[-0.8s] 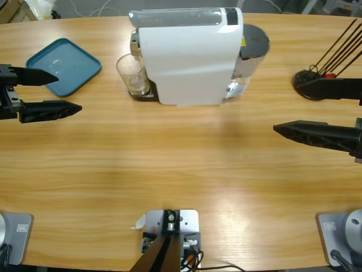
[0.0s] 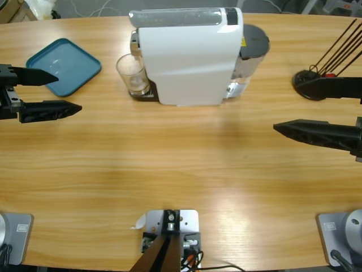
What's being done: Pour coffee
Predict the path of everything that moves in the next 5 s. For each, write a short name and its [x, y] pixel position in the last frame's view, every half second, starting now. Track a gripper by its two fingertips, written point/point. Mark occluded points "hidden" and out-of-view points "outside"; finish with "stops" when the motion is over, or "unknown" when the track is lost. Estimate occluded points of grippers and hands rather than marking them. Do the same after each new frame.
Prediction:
robot's left gripper: [40, 75]/[61, 106] [40, 75]/[61, 106] [40, 75]/[61, 106] [40, 75]/[61, 106] [46, 78]/[67, 109] [54, 61]/[74, 95] [88, 42]/[102, 70] [109, 49]/[121, 75] [117, 49]/[129, 74] [125, 51]/[137, 75] [132, 65]/[132, 65]
robot's right gripper: [300, 122]/[316, 87] [299, 118]/[316, 83] [299, 118]/[316, 84] [299, 118]/[315, 84] [296, 118]/[313, 84] [287, 118]/[306, 85] [286, 119]/[304, 86] [273, 121]/[292, 90] [268, 120]/[287, 91] [265, 122]/[285, 93] [263, 122]/[282, 93]

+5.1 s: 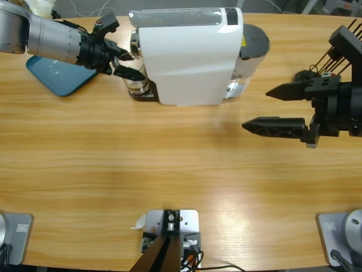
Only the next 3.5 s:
clear glass cup: [132, 74] [92, 61] [42, 47] [50, 54] [53, 54] stops
robot's left gripper: [132, 65]/[132, 65] [93, 42]/[93, 42] [31, 36]/[31, 36] [43, 47]/[43, 47] [43, 46]/[51, 47] [34, 48]/[61, 51] outside/[19, 41] [20, 93]/[31, 126]
robot's right gripper: [263, 121]/[282, 92] [263, 118]/[282, 90] [255, 118]/[275, 91] [249, 118]/[270, 92] [248, 119]/[268, 93] [248, 117]/[268, 92] [267, 117]/[286, 88] [308, 122]/[326, 88]

